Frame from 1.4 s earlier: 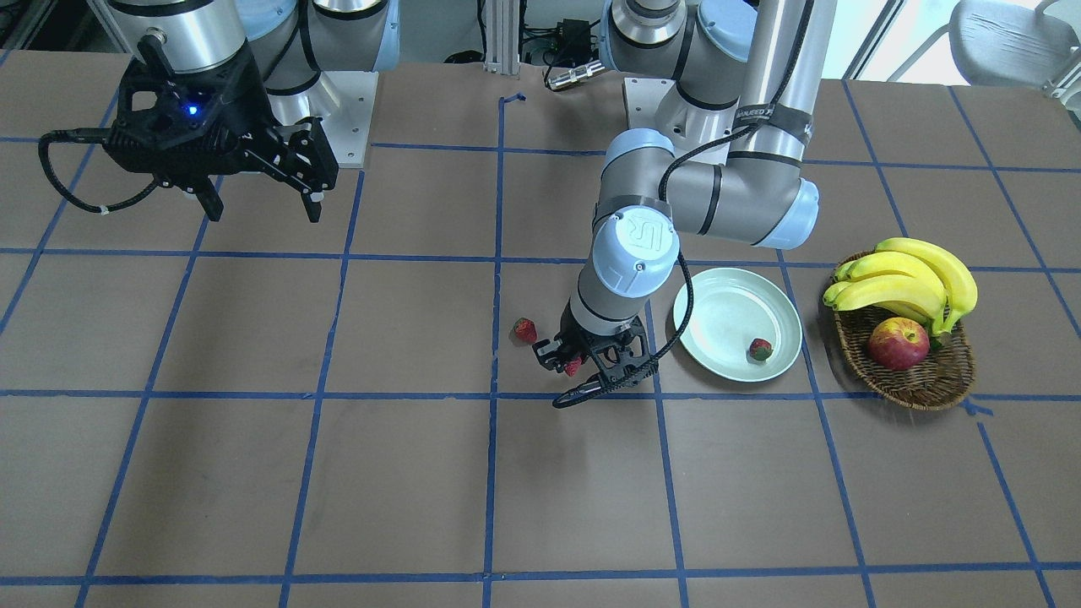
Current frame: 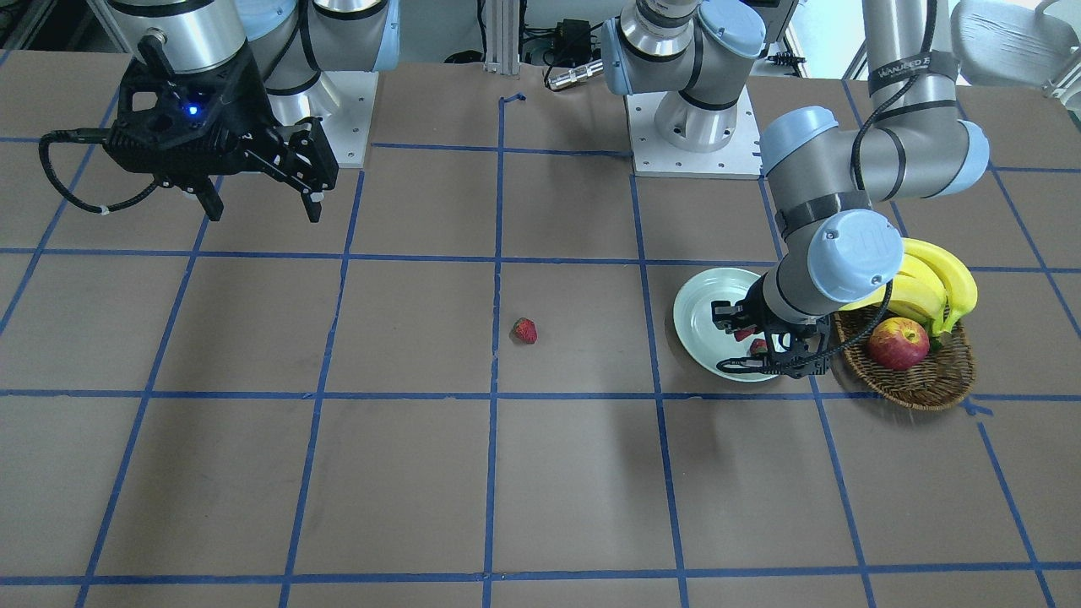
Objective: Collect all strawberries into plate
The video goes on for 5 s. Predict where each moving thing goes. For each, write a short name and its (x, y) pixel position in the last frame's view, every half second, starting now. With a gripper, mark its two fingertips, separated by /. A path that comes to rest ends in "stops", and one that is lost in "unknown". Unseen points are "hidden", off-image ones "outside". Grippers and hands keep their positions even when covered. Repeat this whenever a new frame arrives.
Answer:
red strawberry: (745, 333) (761, 332) (775, 331) (776, 327) (777, 324) (777, 324) (777, 324) (777, 324) (777, 324) (777, 324) hidden
red strawberry: (525, 331) (525, 331) (525, 331) (525, 331) (525, 331) hidden hidden hidden hidden (557, 339) hidden
robot's left gripper: (754, 324)/(732, 324) (751, 320)/(700, 322) (657, 301)/(601, 314) (599, 289)/(550, 313) (568, 297)/(525, 331) (561, 306)/(520, 341) (558, 309)/(519, 343) (548, 311)/(516, 340) (538, 317)/(518, 335) (547, 326)/(531, 336) (628, 336)/(608, 341)

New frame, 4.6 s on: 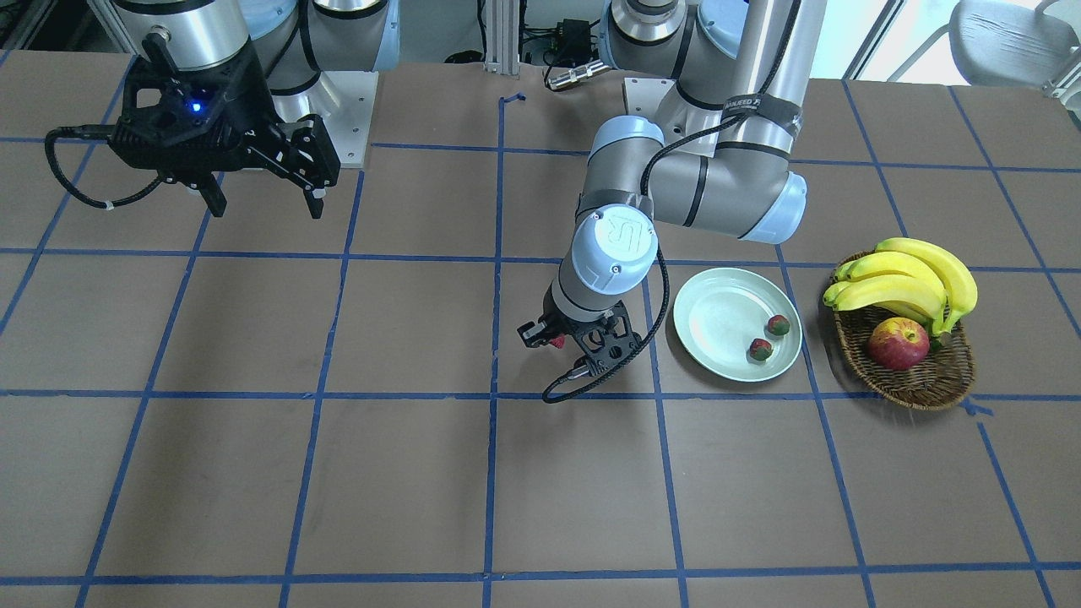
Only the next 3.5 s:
red strawberry: (557, 339) hidden hidden hidden (721, 290) stops
robot's left gripper: (552, 327)/(536, 337) (641, 335)/(621, 339) (731, 324)/(710, 325) (767, 312)/(731, 314) (789, 313)/(724, 316) (833, 278)/(755, 280) (844, 246)/(761, 247) (810, 236)/(725, 232)

